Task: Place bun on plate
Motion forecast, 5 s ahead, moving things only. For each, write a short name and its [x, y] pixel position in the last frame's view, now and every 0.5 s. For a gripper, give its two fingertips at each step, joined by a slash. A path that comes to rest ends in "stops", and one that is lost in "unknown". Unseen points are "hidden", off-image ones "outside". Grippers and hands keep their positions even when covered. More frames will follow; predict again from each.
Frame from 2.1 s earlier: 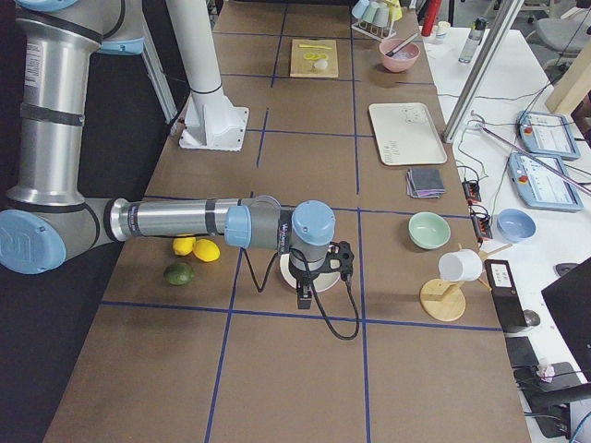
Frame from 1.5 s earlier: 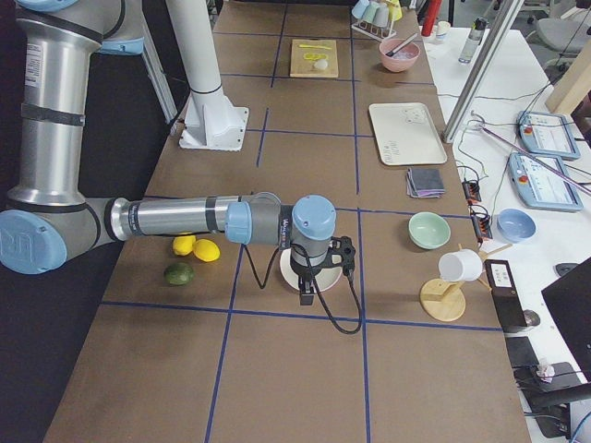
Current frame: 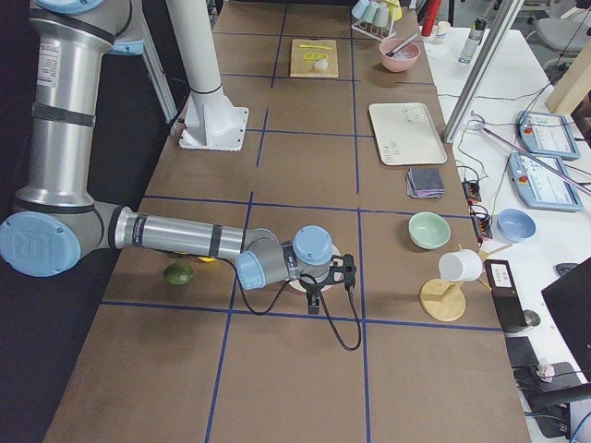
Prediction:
round cream plate: [311, 267] [311, 267] [311, 267] [312, 265] [313, 259] [320, 229] [332, 164] [326, 138] [323, 126] stops
robot's right gripper: [313, 276]/[314, 306] [311, 279]/[312, 306] [310, 277]/[310, 303] [307, 280]/[307, 303] [310, 284]/[310, 292] [319, 256]/[319, 258] [334, 179]/[334, 181] [324, 139]/[324, 140] [318, 142]/[318, 143] [317, 143]/[316, 145] [325, 130]/[320, 145]

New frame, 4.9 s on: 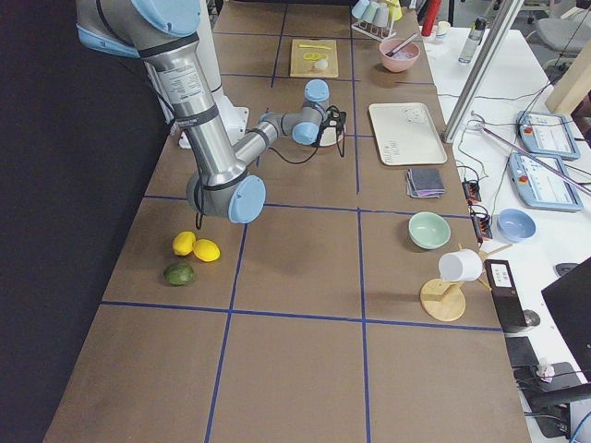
small white bun: [320, 65] [320, 65] [320, 65] [320, 65] [320, 65] [320, 65] [320, 65] [320, 67] [320, 75] [319, 82] [318, 92]
robot's left gripper: outside [323, 5]/[317, 12] [324, 32]/[318, 39] [327, 49]/[319, 57] [325, 55]/[317, 64] [322, 61]/[315, 69] [322, 62]/[315, 70] [323, 63]/[318, 69] [322, 66]/[321, 67] [327, 72]/[326, 74] [313, 100]/[313, 101]
robot's right gripper: [321, 135]/[317, 147] [339, 132]/[331, 151] [341, 175]/[336, 200] [322, 225]/[322, 252] [315, 245]/[318, 273] stops

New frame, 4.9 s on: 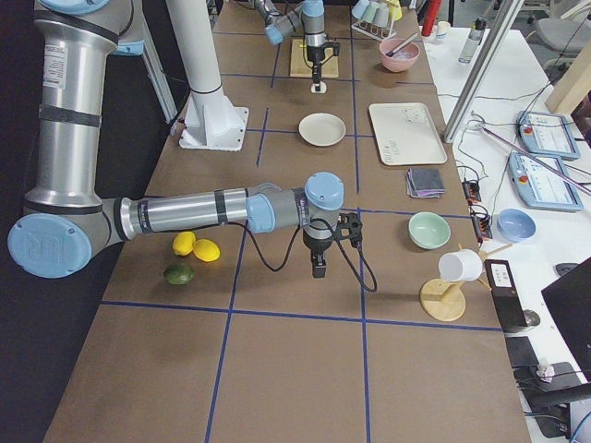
small white bun: [319, 88] [318, 101] [317, 115] [316, 129] stops
robot's left gripper: [318, 91]/[318, 92] [310, 119]/[309, 121] [314, 130]/[314, 132] [316, 131]/[316, 134] [317, 130]/[317, 135] [318, 122]/[317, 135] [321, 94]/[319, 105] [330, 54]/[325, 64] [340, 13]/[332, 21] outside/[327, 2] outside
robot's right gripper: [313, 246]/[317, 274] [313, 246]/[316, 274] [313, 245]/[316, 274] [313, 245]/[316, 273] [312, 245]/[315, 273] [311, 245]/[314, 273] [309, 244]/[312, 273] [310, 249]/[312, 278] [311, 254]/[311, 284] [309, 259]/[309, 291] [306, 262]/[307, 294]

